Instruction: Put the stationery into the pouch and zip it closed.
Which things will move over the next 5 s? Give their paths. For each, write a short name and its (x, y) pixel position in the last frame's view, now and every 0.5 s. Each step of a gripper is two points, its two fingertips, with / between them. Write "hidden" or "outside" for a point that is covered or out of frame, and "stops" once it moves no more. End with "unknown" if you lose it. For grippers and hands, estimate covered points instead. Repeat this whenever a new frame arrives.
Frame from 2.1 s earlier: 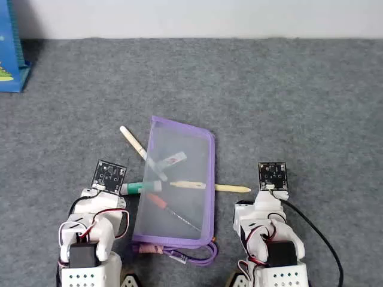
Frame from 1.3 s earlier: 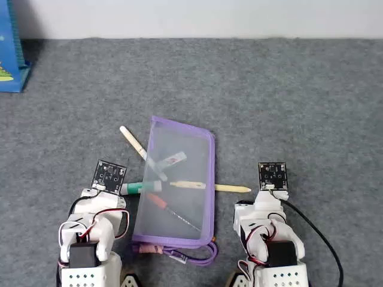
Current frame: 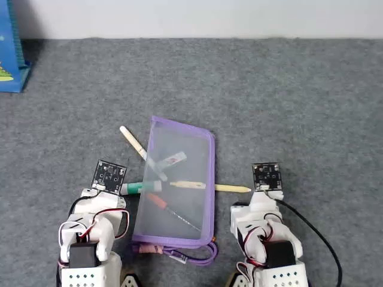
purple mesh zipper pouch: (178, 184) (178, 184) (178, 184) (178, 184) (179, 182) (187, 165) (202, 140) (204, 142) stops
yellow pen: (211, 187) (211, 187) (211, 187) (211, 187) (211, 186) (211, 180) (212, 175) stops
right gripper: (243, 204)/(250, 203) (242, 193)/(250, 192) (223, 208)/(230, 204) (200, 228)/(208, 224) (183, 243)/(190, 238) (189, 223)/(195, 218) (196, 198)/(203, 193) (175, 221)/(191, 208) (174, 224)/(188, 214) (178, 221)/(186, 215) (181, 218)/(188, 213)

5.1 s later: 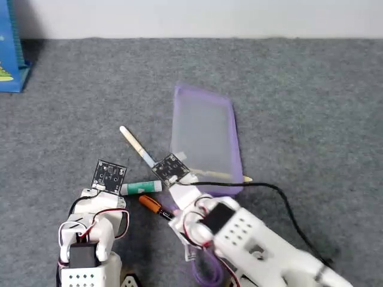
purple mesh zipper pouch: (205, 144) (202, 151) (202, 151) (202, 150) (203, 149) (204, 149) (206, 148) (205, 144) (204, 143) (197, 139) (193, 138)
left gripper: (109, 206)/(115, 207) (109, 206)/(115, 207) (109, 210)/(115, 211) (110, 199)/(116, 199) (113, 175)/(118, 173) (126, 182)/(160, 185) (136, 185)/(172, 192) (136, 182)/(172, 190) (140, 176)/(172, 183) (143, 172)/(158, 176) (144, 171)/(150, 173)
right gripper: (181, 218)/(189, 212) (178, 215)/(189, 209) (174, 211)/(186, 203) (176, 208)/(188, 200) (179, 200)/(193, 193) (179, 200)/(193, 192) (179, 197)/(193, 189) (180, 186)/(193, 179) (178, 188)/(191, 181) (178, 190)/(191, 182) (195, 191)/(208, 182)

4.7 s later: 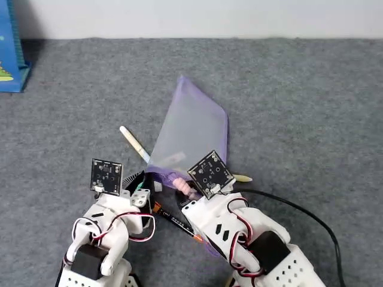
purple mesh zipper pouch: (193, 137) (193, 139) (194, 141) (197, 143) (197, 143) (196, 143) (195, 143) (192, 143) (175, 140) (151, 135) (126, 130)
left gripper: (144, 171)/(150, 173) (144, 171)/(150, 172) (146, 172)/(156, 174) (148, 173)/(166, 177) (148, 178)/(180, 186) (138, 178)/(180, 185) (134, 173)/(176, 178) (131, 169)/(162, 171) (117, 167)/(137, 166) (98, 165)/(112, 163) (79, 163)/(87, 160)
right gripper: (178, 191)/(191, 182) (206, 190)/(219, 182) (219, 188)/(231, 180) (222, 185)/(234, 178) (222, 177)/(234, 170) (221, 171)/(233, 164) (218, 173)/(230, 166) (215, 178)/(227, 170) (217, 180)/(233, 171) (220, 181)/(242, 169) (224, 181)/(252, 167)

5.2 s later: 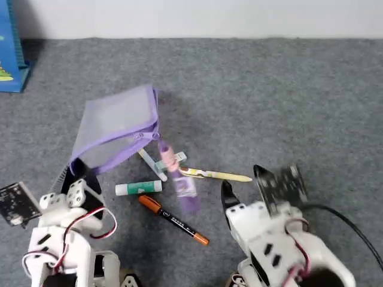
purple mesh zipper pouch: (117, 129) (108, 150) (101, 159) (89, 161) (86, 162) (86, 163) (86, 163) (88, 160) (95, 156) (102, 154) (102, 154)
yellow pen: (212, 175) (212, 175) (212, 175) (212, 175) hidden (202, 194) (206, 194) (195, 182) (175, 168) (150, 158) (125, 145)
left gripper: (71, 163)/(77, 159) (64, 173)/(70, 170) (58, 177)/(63, 174) (50, 176)/(55, 173) (47, 178)/(52, 175) (47, 179)/(52, 176) (47, 179)/(53, 176) (51, 178)/(56, 175) (61, 175)/(66, 173) (69, 173)/(74, 170) (69, 173)/(74, 170)
right gripper: (225, 181)/(256, 166) (215, 179)/(245, 165) (208, 175)/(238, 162) (197, 178)/(225, 163) (191, 185)/(213, 167) (191, 187)/(203, 176) (195, 186)/(202, 180) (183, 177)/(192, 170) (164, 164)/(177, 154) (144, 151)/(159, 141) (122, 137)/(138, 127)

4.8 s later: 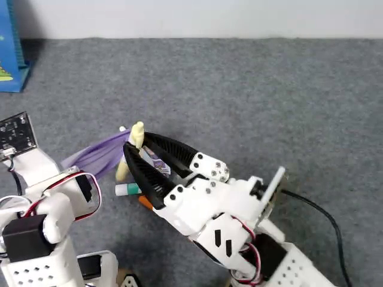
purple mesh zipper pouch: (102, 154) (102, 154) (102, 154) (100, 154) (95, 154) (91, 156) (89, 156) (87, 155) (88, 154) (97, 151) (111, 148)
yellow pen: (130, 152) (118, 135) (98, 158) (85, 171) (83, 171) (81, 172) (80, 172) hidden hidden hidden (99, 164)
mint green eraser: hidden hidden hidden hidden (171, 162) (171, 162) (171, 162) hidden hidden hidden (170, 152)
left gripper: (69, 173)/(74, 170) (69, 173)/(74, 170) (69, 173)/(74, 170) (66, 173)/(71, 170) (60, 173)/(65, 170) (56, 174)/(61, 171) (56, 174)/(61, 171) (56, 173)/(61, 170) (57, 173)/(62, 170) (64, 170)/(69, 167) (73, 167)/(78, 164)
right gripper: (126, 143)/(143, 133) (115, 127)/(132, 118) (114, 131)/(140, 111) (129, 148)/(158, 124) (156, 172)/(183, 152) (164, 177)/(188, 152) (163, 175)/(184, 149) (165, 170)/(179, 154) (174, 166)/(183, 157) (177, 158)/(188, 148) (155, 151)/(172, 138)

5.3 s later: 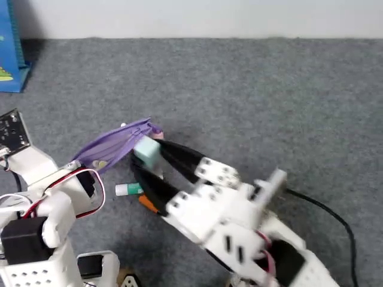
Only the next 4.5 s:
purple mesh zipper pouch: (111, 148) (112, 149) (113, 151) (113, 152) (107, 151) (102, 150) (98, 149) stops
yellow pen: (100, 164) (100, 165) (100, 165) (98, 166) (93, 169) (87, 171) (83, 173) stops
mint green eraser: (149, 155) (144, 155) (138, 155) (131, 156) (115, 159) (100, 161) (87, 163) stops
orange and black marker: (174, 220) (174, 220) (174, 220) (174, 220) (174, 220) (174, 220) (174, 220) (184, 222) (197, 224) (223, 221)
left gripper: (73, 167)/(78, 164) (74, 167)/(78, 165) (74, 168)/(79, 166) (74, 169)/(79, 166) (70, 169)/(75, 166) (67, 169)/(72, 167) stops
right gripper: (133, 155)/(154, 140) (122, 146)/(144, 128) (110, 137)/(135, 117) (105, 135)/(132, 113) (127, 162)/(153, 141) (149, 189)/(174, 168) (166, 215)/(189, 196) (176, 221)/(192, 207) (189, 222)/(197, 215) (214, 215)/(221, 210)

